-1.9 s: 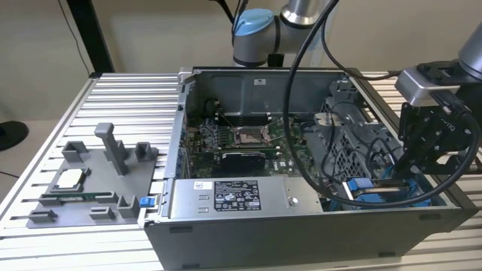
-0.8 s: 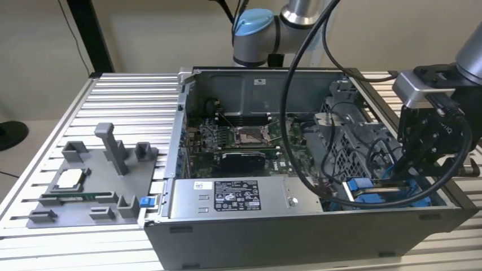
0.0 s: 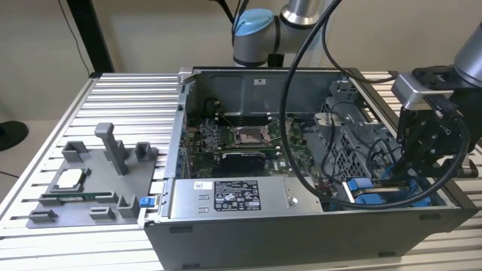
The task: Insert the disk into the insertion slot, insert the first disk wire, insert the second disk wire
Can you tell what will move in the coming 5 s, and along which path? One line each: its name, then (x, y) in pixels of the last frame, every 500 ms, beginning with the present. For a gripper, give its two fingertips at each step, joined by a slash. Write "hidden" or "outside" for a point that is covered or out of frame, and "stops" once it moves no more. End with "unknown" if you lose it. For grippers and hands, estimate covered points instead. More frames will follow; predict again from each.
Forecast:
gripper: (400, 173)/(400, 173) (400, 174)/(400, 174) (399, 174)/(399, 174) (399, 174)/(399, 174) (398, 174)/(398, 174) (398, 173)/(398, 173) (396, 176)/(396, 176) (395, 176)/(395, 176) (393, 143)/(422, 187) (398, 135)/(429, 180) (402, 130)/(434, 174)

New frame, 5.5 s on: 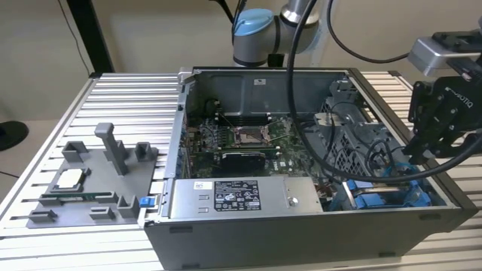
gripper: (403, 130)/(435, 174) (409, 130)/(442, 174) (416, 129)/(450, 173) (420, 129)/(455, 173) (422, 129)/(457, 172) (422, 129)/(457, 172) (421, 129)/(456, 173) (421, 130)/(456, 174) (420, 132)/(454, 175) (419, 131)/(452, 175) (417, 132)/(449, 176)

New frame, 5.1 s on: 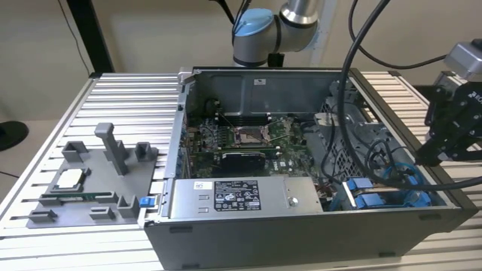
gripper: (416, 132)/(448, 176) (415, 132)/(445, 175) (414, 132)/(445, 175) (414, 132)/(444, 176) (421, 157)/(421, 157) (421, 157)/(421, 157) (421, 157)/(421, 157) (421, 155)/(421, 155) (416, 154)/(416, 154) (412, 151)/(412, 151) (406, 146)/(406, 146)

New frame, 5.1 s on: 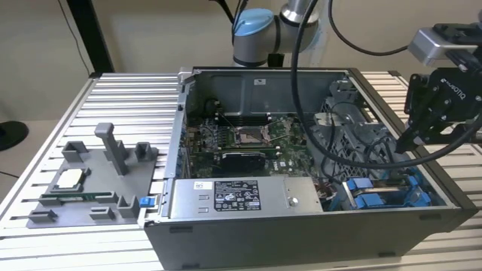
gripper: (404, 145)/(404, 145) (398, 142)/(398, 142) (390, 141)/(390, 141) (385, 142)/(385, 142) (383, 144)/(383, 144) (383, 145)/(383, 145) (383, 145)/(383, 145) (385, 146)/(385, 146) (388, 147)/(388, 147) (389, 148)/(389, 148) (388, 151)/(388, 151)

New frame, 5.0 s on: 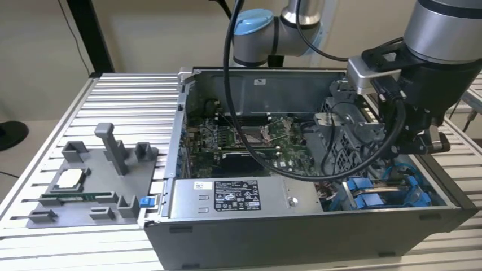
gripper: (388, 151)/(388, 151) (388, 155)/(388, 155) (387, 160)/(387, 160) (386, 162)/(386, 162) (386, 162)/(386, 162) (385, 165)/(385, 165) (387, 167)/(387, 167) (387, 169)/(387, 169) stops

